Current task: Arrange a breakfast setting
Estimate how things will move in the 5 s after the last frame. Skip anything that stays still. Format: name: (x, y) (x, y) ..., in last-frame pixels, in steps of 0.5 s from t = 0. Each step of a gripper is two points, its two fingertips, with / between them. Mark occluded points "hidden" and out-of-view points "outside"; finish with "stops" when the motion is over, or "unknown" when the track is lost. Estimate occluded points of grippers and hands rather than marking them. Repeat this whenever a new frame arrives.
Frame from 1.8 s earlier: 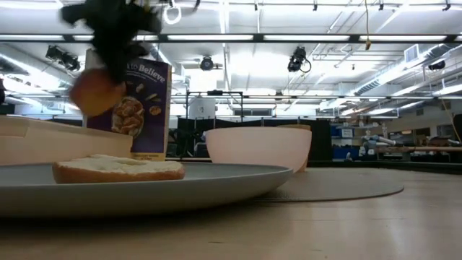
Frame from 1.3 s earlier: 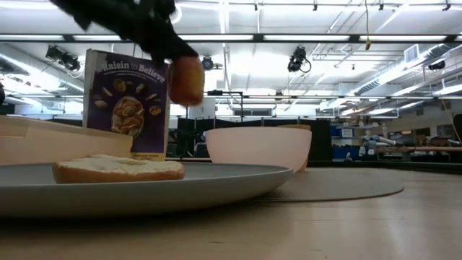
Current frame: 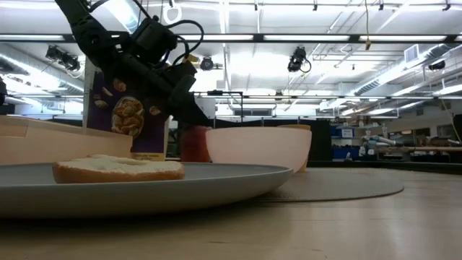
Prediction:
robot's left gripper: (209, 121)/(210, 121) (205, 126)/(206, 126) (200, 124)/(204, 122) (200, 89)/(203, 84) (99, 5)/outside outside outside outside outside outside outside

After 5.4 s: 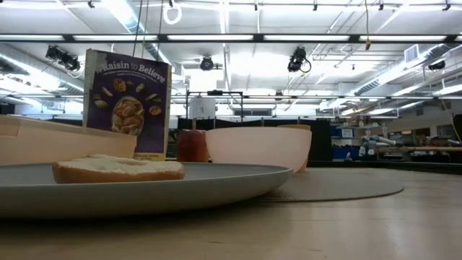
metal spoon: hidden hidden hidden hidden hidden hidden hidden hidden (238, 9) (239, 25) (247, 27)
robot's right gripper: outside outside outside outside outside outside outside outside outside outside/(178, 2) (173, 1)/(175, 9)

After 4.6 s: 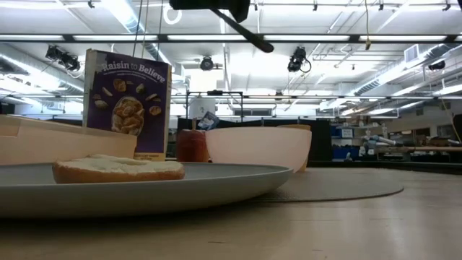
metal spoon: (240, 28) (249, 27) (244, 28) (352, 55) (369, 100) (357, 147) (344, 162) (348, 169) stops
robot's left gripper: outside outside outside outside outside outside outside outside outside outside (136, 10)/(140, 3)
robot's right gripper: outside/(176, 5) (174, 4)/(175, 8) (209, 19)/(210, 20) (365, 68)/(367, 68) (357, 140)/(359, 140) (352, 166)/(354, 166) (338, 172)/(342, 173) (338, 175)/(343, 175) (337, 170)/(348, 171) (319, 94)/(327, 96) outside

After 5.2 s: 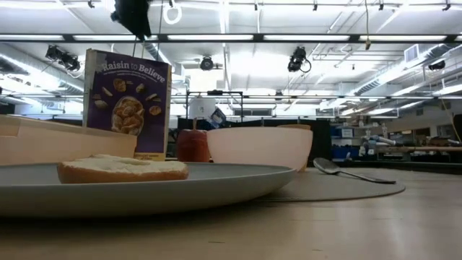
purple cereal box: (126, 108) (127, 108) (127, 107) (134, 70) (162, 18) (185, 9) (202, 3) (209, 3) (216, 3) (240, 6) (289, 13)
robot's left gripper: (142, 37)/(148, 34) (149, 64)/(155, 63) (150, 70)/(152, 69) (149, 29)/(149, 29) outside outside outside outside outside outside outside
robot's right gripper: outside outside outside outside outside/(260, 19) outside/(246, 12) outside outside outside outside outside

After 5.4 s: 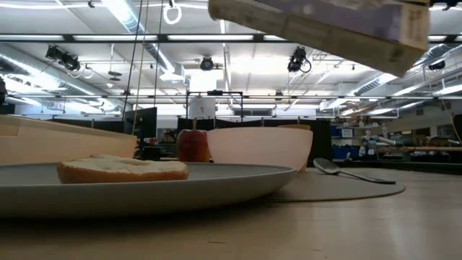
purple cereal box: (328, 19) (365, 34) (349, 45) (326, 52) (314, 57) (302, 61) (292, 63) (292, 56) (305, 53) stops
robot's right gripper: outside outside/(394, 15) outside/(368, 9) outside/(345, 7) outside/(332, 5) outside/(318, 6) outside/(313, 6) outside outside outside outside

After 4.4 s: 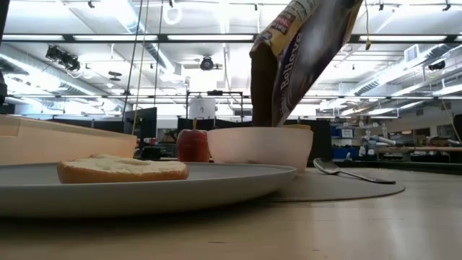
purple cereal box: (303, 51) (303, 52) (304, 53) (307, 53) (307, 46) (312, 28) (330, 19) (359, 14) hidden hidden hidden

